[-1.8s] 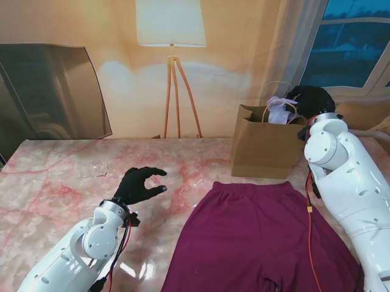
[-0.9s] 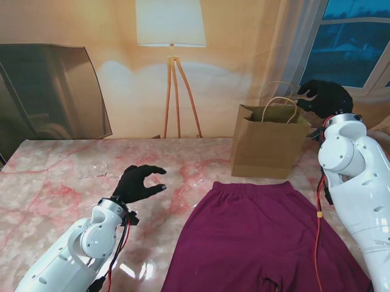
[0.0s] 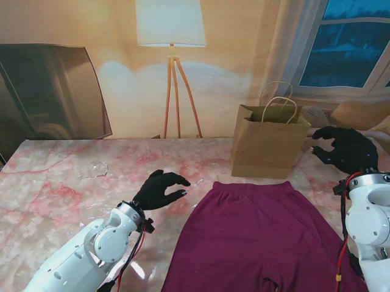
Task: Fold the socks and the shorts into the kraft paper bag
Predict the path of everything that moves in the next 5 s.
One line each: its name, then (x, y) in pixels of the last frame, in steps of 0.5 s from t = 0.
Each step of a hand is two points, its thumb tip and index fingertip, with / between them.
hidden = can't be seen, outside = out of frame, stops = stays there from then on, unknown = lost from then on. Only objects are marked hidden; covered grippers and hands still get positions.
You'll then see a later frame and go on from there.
maroon shorts: (261, 245) (261, 245) (261, 245) (255, 245) (232, 243) (201, 242) (182, 242) (173, 241) (167, 239) stops
left robot hand: (185, 193)/(190, 184) (205, 208)/(207, 203) (213, 218)/(214, 213) (206, 219)/(206, 213) (183, 216)/(182, 210) (151, 216)/(150, 210) (130, 217)/(128, 211) (118, 220)/(116, 216) (112, 233)/(109, 232) (124, 221)/(122, 217) (149, 207)/(146, 201)
right robot hand: (311, 149)/(313, 137) (299, 162)/(300, 152) (289, 168)/(290, 159) (282, 171)/(283, 162) (263, 175)/(264, 168) (236, 189)/(236, 183) (219, 201)/(219, 196) (209, 198)/(209, 194) (194, 189)/(194, 184) (191, 183)/(190, 177) (201, 207)/(198, 201)

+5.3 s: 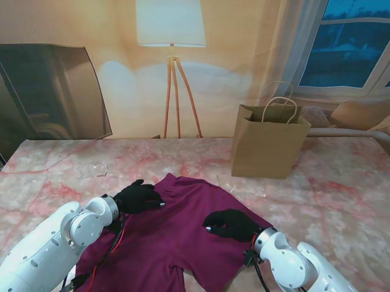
maroon shorts: (165, 238) (166, 237) (167, 233) (164, 230) (163, 231) (161, 232) stops
left robot hand: (163, 204)/(160, 198) (157, 204)/(155, 198) (146, 205)/(143, 200) (132, 214)/(130, 208) (133, 200)/(136, 188) (137, 189)/(144, 172) (147, 191)/(152, 174) (143, 196)/(147, 187) (140, 199)/(147, 192) (138, 200)/(144, 193) (137, 201)/(143, 194)
right robot hand: (207, 228)/(204, 224) (209, 232)/(207, 228) (213, 219)/(213, 215) (211, 201)/(212, 196) (216, 188)/(214, 182) (220, 178)/(217, 170) (224, 177)/(221, 167) (222, 180)/(217, 168) (218, 183)/(210, 171) (220, 184)/(213, 174) (221, 185)/(217, 178)

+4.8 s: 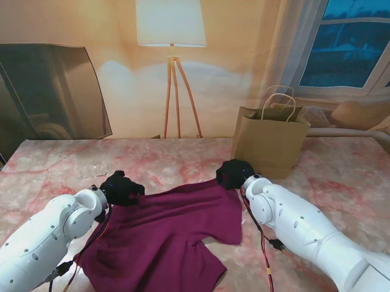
maroon shorts: (161, 234) (161, 235) (161, 235) (161, 233) (165, 223) (176, 207) (179, 205) (175, 219) (174, 227) (172, 231) (172, 232)
left robot hand: (137, 201)/(143, 193) (137, 202)/(142, 195) (137, 203)/(142, 195) (134, 196)/(138, 190) (134, 180)/(138, 173) (140, 158)/(143, 151) (134, 154)/(138, 148) (122, 170)/(126, 165) (117, 182)/(122, 177) (109, 195)/(114, 192) (107, 210)/(114, 208)
right robot hand: (221, 184)/(217, 178) (222, 187)/(217, 179) (221, 187)/(217, 181) (221, 178)/(218, 172) (227, 156)/(224, 150) (236, 133)/(234, 126) (233, 139)/(231, 133) (220, 178)/(219, 171) (210, 206)/(209, 198) (194, 243)/(192, 235) (179, 277)/(176, 268)

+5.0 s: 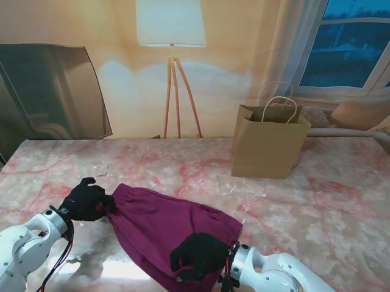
maroon shorts: (172, 232) (171, 234) (167, 238) (167, 238) (167, 238) (168, 238) (168, 239) (169, 239) (163, 232) (148, 218) (145, 217)
left robot hand: (107, 211)/(114, 209) (104, 224)/(111, 221) (97, 233)/(109, 218) (104, 216)/(101, 196) (122, 208)/(113, 187) (125, 206)/(117, 185) (126, 206)/(119, 185) (127, 206)/(121, 185) (123, 198)/(117, 180) (110, 180)/(106, 162) (112, 176)/(108, 157)
right robot hand: (178, 279)/(175, 269) (179, 291)/(174, 285) (183, 289)/(175, 278) (192, 250)/(189, 237) (199, 246)/(196, 236) (203, 247)/(200, 241) (207, 249)/(202, 246) (210, 252)/(205, 252) (204, 240)/(199, 241) (190, 226)/(186, 226) (190, 227)/(185, 225)

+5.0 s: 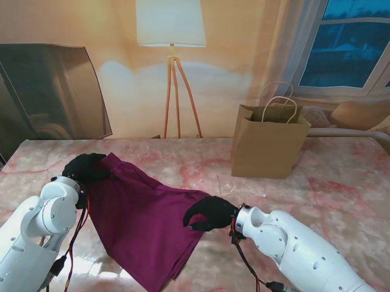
maroon shorts: (145, 217) (153, 224) (164, 233) (167, 236) (168, 237) (168, 237) (168, 237) (167, 238) (165, 240) (160, 241) (161, 242)
left robot hand: (111, 175)/(107, 156) (136, 189)/(130, 171) (167, 210)/(161, 190) (185, 225)/(179, 210) (193, 227)/(183, 218) (166, 200)/(168, 188) (167, 199)/(175, 182) (173, 206)/(180, 187) (169, 209)/(173, 195) (155, 209)/(157, 197) (156, 211)/(158, 200)
right robot hand: (190, 227)/(185, 225) (192, 232)/(187, 230) (193, 235)/(189, 233) (202, 228)/(198, 225) (214, 218)/(211, 214) (205, 207)/(205, 193) (190, 207)/(195, 183) (188, 208)/(186, 189) (185, 206)/(178, 188) (180, 211)/(177, 192) (180, 212)/(176, 191)

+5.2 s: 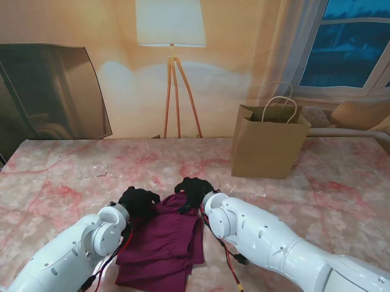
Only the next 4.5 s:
maroon shorts: (161, 243) (160, 240) (161, 238) (161, 218) (158, 220) (156, 232) (156, 244) (158, 249) (157, 251) (160, 254)
left robot hand: (156, 212)/(158, 201) (158, 210)/(161, 198) (158, 206)/(161, 195) (158, 187)/(160, 175) (153, 193)/(155, 182) (148, 212)/(152, 200) (149, 240)/(155, 226) (154, 253)/(156, 240) (155, 243)/(156, 237) (159, 256)/(161, 239)
right robot hand: (180, 212)/(175, 191) (182, 204)/(175, 192) (187, 202)/(181, 191) (189, 183)/(184, 173) (185, 191)/(179, 182) (183, 209)/(176, 201) (187, 227)/(177, 222) (190, 239)/(179, 237) (189, 240)/(180, 241) (193, 234)/(183, 236)

